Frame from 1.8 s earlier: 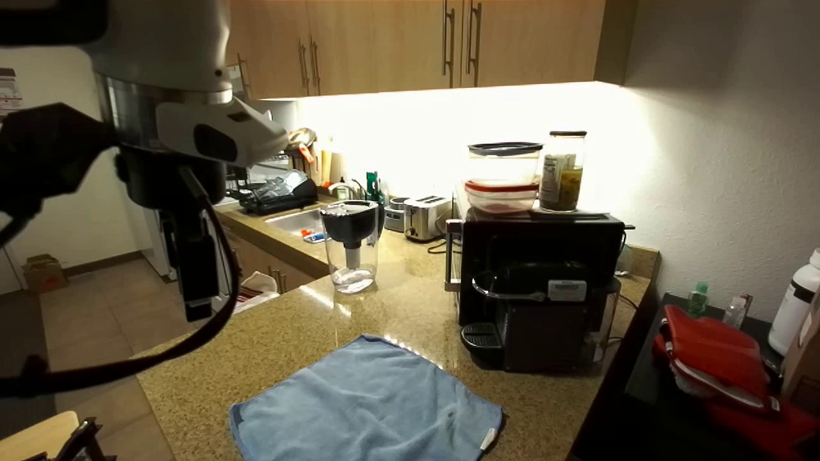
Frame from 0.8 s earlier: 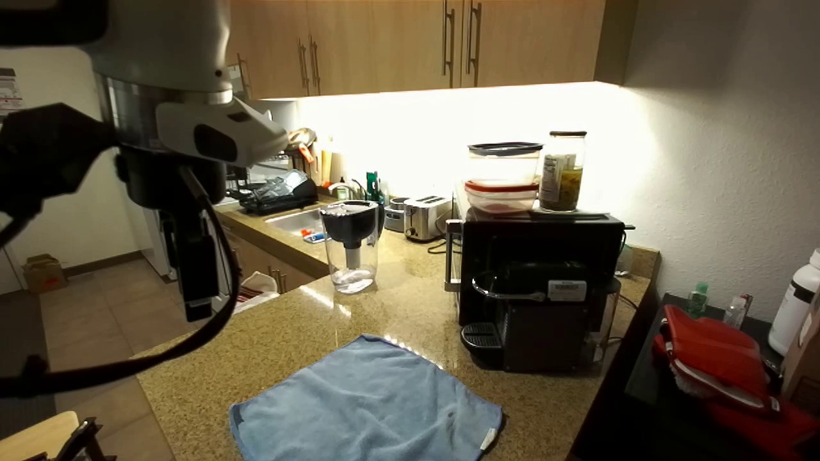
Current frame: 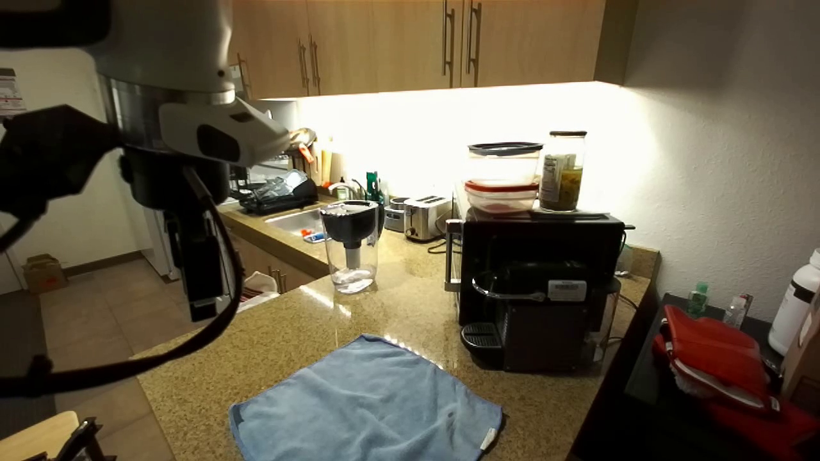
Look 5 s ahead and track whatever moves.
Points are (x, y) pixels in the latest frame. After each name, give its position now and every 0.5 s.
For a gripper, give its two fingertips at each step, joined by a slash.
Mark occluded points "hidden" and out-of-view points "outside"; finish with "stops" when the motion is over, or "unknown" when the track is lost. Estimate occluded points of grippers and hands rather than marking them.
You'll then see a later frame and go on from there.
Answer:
gripper: (202, 318)/(189, 271) (263, 328)/(250, 283) (342, 348)/(327, 308) (381, 358)/(363, 324) (399, 352)/(376, 322) (399, 351)/(376, 321) (399, 351)/(376, 321) (397, 355)/(375, 325) (389, 379)/(375, 346) (394, 402)/(387, 366) (391, 427)/(397, 388)

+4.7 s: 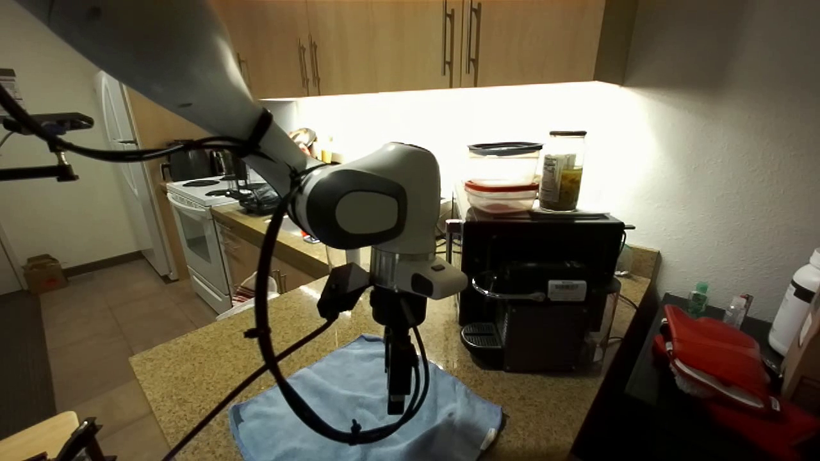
gripper: (395, 412)/(392, 375) (392, 432)/(402, 394) (396, 458)/(419, 419) outside/(422, 439) outside/(441, 456) (397, 438)/(425, 405) (344, 410)/(368, 382) (332, 406)/(352, 376) (321, 404)/(344, 375) (320, 394)/(345, 366) (330, 400)/(357, 372)

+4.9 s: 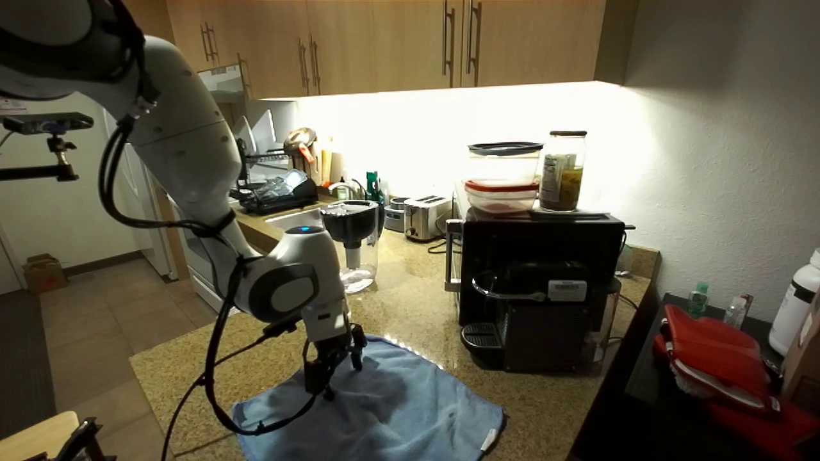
blue cloth: (366, 416) (364, 414) (352, 408) (340, 402) (331, 396) stops
gripper: (330, 400)/(357, 372) (327, 397)/(354, 369) (317, 386)/(344, 362) (309, 375)/(336, 352) (300, 366)/(326, 344) (296, 361)/(319, 341) (336, 354)/(344, 331) (365, 350)/(355, 328) (385, 345)/(362, 329) (401, 351)/(372, 339) (421, 376)/(392, 361)

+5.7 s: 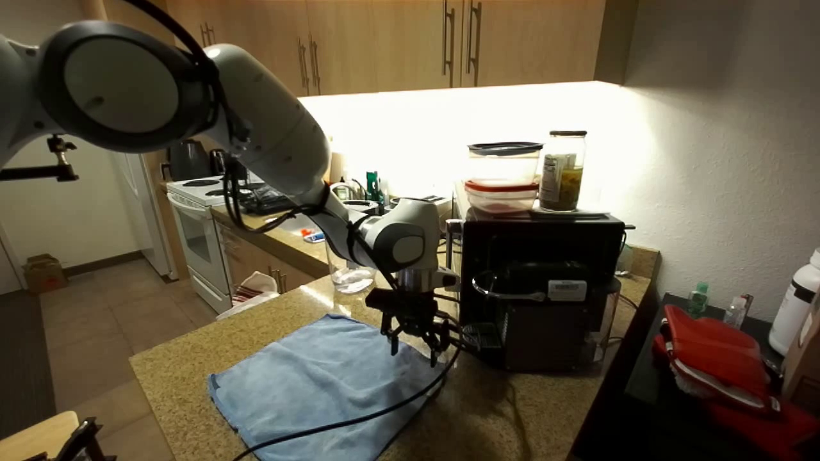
blue cloth: (325, 392) (325, 392) (325, 392) (327, 392) (330, 392) (333, 392) (335, 392) (340, 391) (342, 391) (336, 391) (331, 391)
gripper: (432, 366)/(397, 356) (437, 350)/(399, 344) (449, 356)/(410, 353) (455, 369)/(416, 366) (455, 374)/(422, 372) (444, 376)/(431, 375) (439, 375)/(436, 374) (443, 360)/(440, 360) (443, 350)/(440, 350) (417, 348)/(414, 347) (401, 348)/(397, 348)

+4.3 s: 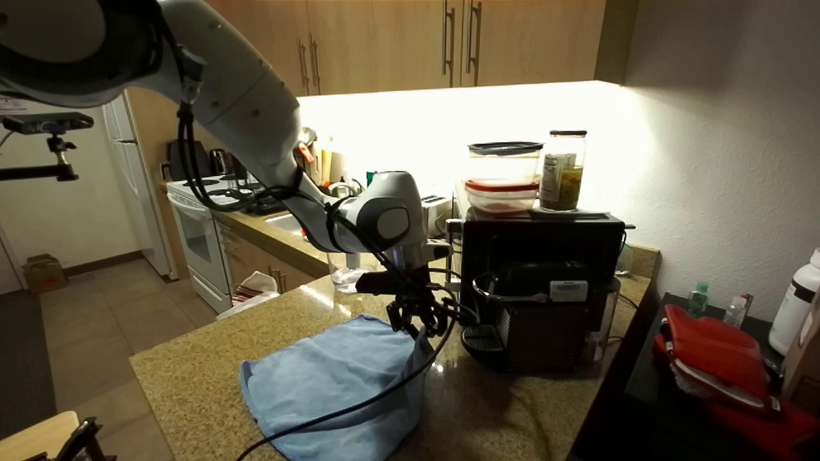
blue cloth: (338, 391) (332, 391) (328, 392) (324, 391) (320, 389) (316, 387) (311, 386) (306, 384) (302, 381) stops
gripper: (426, 348)/(422, 348) (406, 348)/(403, 348) (385, 348)/(381, 347) (359, 348)/(356, 347) (342, 348)/(338, 348) (318, 347)/(314, 346) (298, 347)/(294, 347) (283, 350)/(280, 349) (273, 345)/(270, 345) (273, 344)/(263, 342) (285, 344)/(260, 337)

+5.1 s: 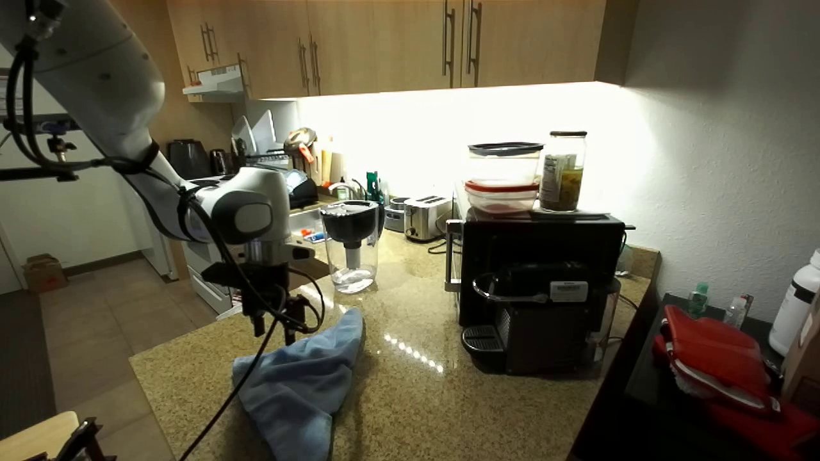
gripper: (289, 344)/(262, 336) (329, 337)/(300, 327) (342, 332)/(314, 322) (346, 329)/(327, 315) (338, 332)/(331, 315) (331, 330)/(334, 310) (331, 330)/(339, 310) (352, 326)/(361, 307) (357, 318)/(366, 299) (347, 319)/(355, 300) (350, 321)/(358, 302)

